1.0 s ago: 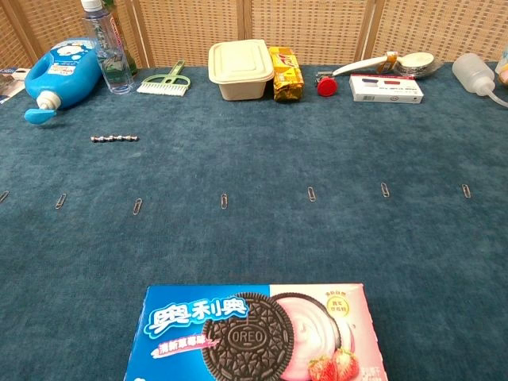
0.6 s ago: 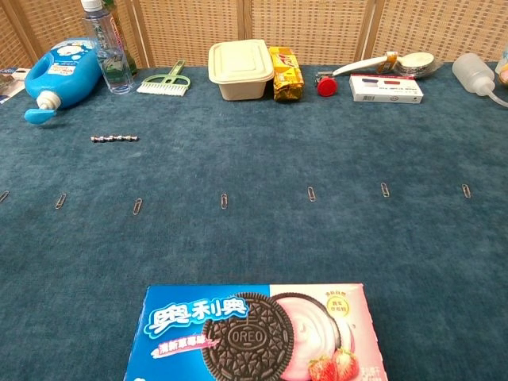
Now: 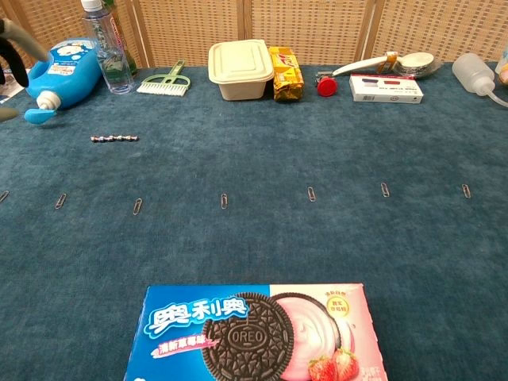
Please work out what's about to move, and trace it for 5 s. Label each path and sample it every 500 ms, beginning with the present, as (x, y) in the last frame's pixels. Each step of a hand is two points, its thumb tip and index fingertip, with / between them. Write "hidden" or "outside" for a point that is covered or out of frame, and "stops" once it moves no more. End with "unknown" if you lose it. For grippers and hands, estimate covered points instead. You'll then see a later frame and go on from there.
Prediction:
shiny beaded magnetic rod: (114, 138) (114, 138) (114, 138) (114, 138) (114, 138) (114, 138) (114, 138) (113, 139) (114, 136) (130, 121) (174, 126)
left robot hand: (17, 113)/(48, 60) (86, 110)/(104, 83) (102, 107)/(112, 98) (108, 120)/(114, 112) (122, 131)/(126, 125) (129, 134)/(132, 129) (133, 140)/(136, 135) (133, 141)/(135, 137) (133, 138)/(134, 133) (145, 118)/(147, 112) (187, 120)/(191, 114)

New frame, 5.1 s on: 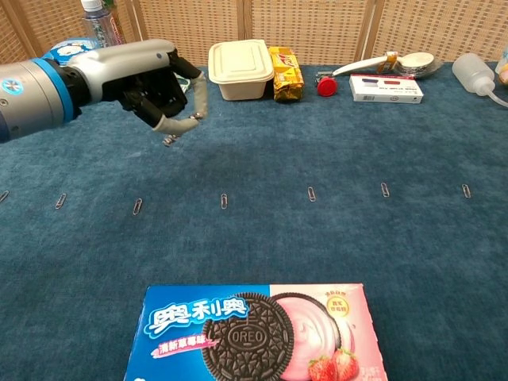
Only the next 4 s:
shiny beaded magnetic rod: (183, 129) (226, 166) (230, 184) (224, 173) (210, 130) (232, 83) (294, 101) (323, 161) (322, 162)
metal paper clip: (224, 201) (224, 201) (222, 199) (212, 183) (197, 142) (218, 96) (279, 107) (306, 158) (306, 160)
left robot hand: (197, 122)/(201, 116) (241, 160)/(245, 153) (246, 178)/(249, 173) (240, 168)/(243, 162) (225, 124)/(227, 118) (247, 75)/(249, 68) (311, 54)/(317, 26) (289, 67)/(307, 0) (213, 75)/(237, 0)

